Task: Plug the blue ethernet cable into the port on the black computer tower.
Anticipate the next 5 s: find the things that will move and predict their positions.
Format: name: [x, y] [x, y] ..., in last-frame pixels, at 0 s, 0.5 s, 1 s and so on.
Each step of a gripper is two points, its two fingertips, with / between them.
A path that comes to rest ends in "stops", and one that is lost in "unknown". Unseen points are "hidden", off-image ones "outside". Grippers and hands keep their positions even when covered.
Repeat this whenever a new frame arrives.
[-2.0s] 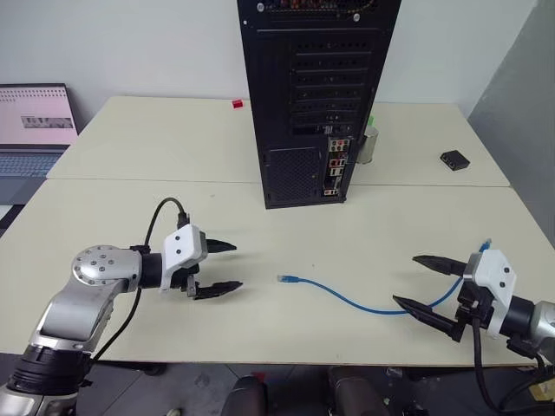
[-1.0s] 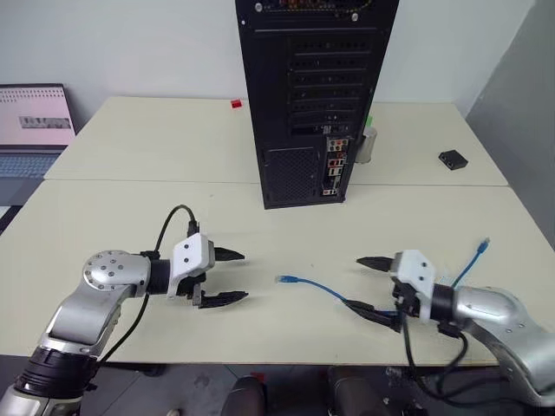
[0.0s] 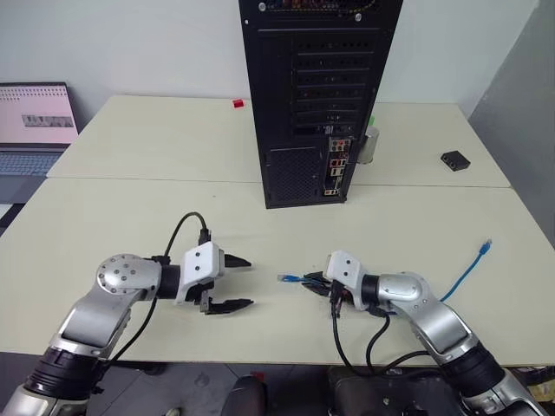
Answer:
blue ethernet cable: [393, 310] [394, 309] [394, 308] [395, 307] [398, 307] [406, 307] [408, 303] [408, 302] [408, 303] [407, 303] [399, 272]
left gripper: [251, 264]/[253, 302] [265, 264]/[266, 294] [279, 264]/[278, 286] [286, 268]/[285, 278] [290, 264]/[289, 272] [306, 244]/[305, 254] [311, 236]/[309, 246] [311, 236]/[310, 245] [313, 234]/[310, 247] [267, 203]/[294, 238] [265, 181]/[296, 208]
right gripper: [304, 276]/[302, 283] [303, 275]/[302, 281] [302, 274]/[302, 279] [302, 272]/[301, 278] [308, 263]/[303, 276] [325, 241]/[311, 267] [320, 238]/[305, 255] [314, 239]/[310, 245] [315, 240]/[311, 246] [325, 228]/[323, 232] [336, 180]/[334, 184]

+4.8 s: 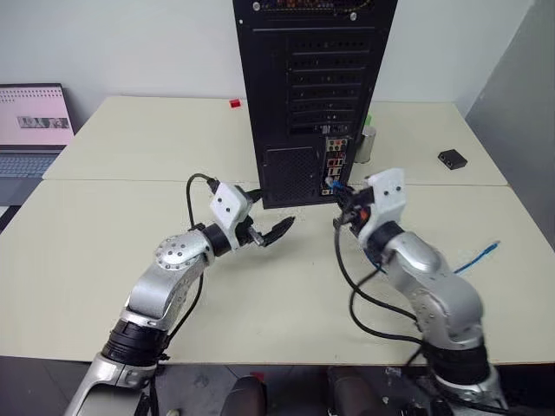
blue ethernet cable: [402, 276] [395, 267] [393, 265] [392, 264] [390, 262] stops
left gripper: [265, 190]/[295, 217] [265, 169]/[298, 196] [271, 171]/[306, 196] [275, 174]/[309, 197] [272, 176]/[306, 200] [268, 175]/[302, 200] [267, 176]/[301, 201] [268, 176]/[304, 203] [274, 178]/[311, 203] stops
right gripper: [335, 185]/[332, 189] [339, 174]/[336, 178] [338, 171]/[335, 175] [339, 169]/[335, 172] [335, 168]/[331, 172] stops

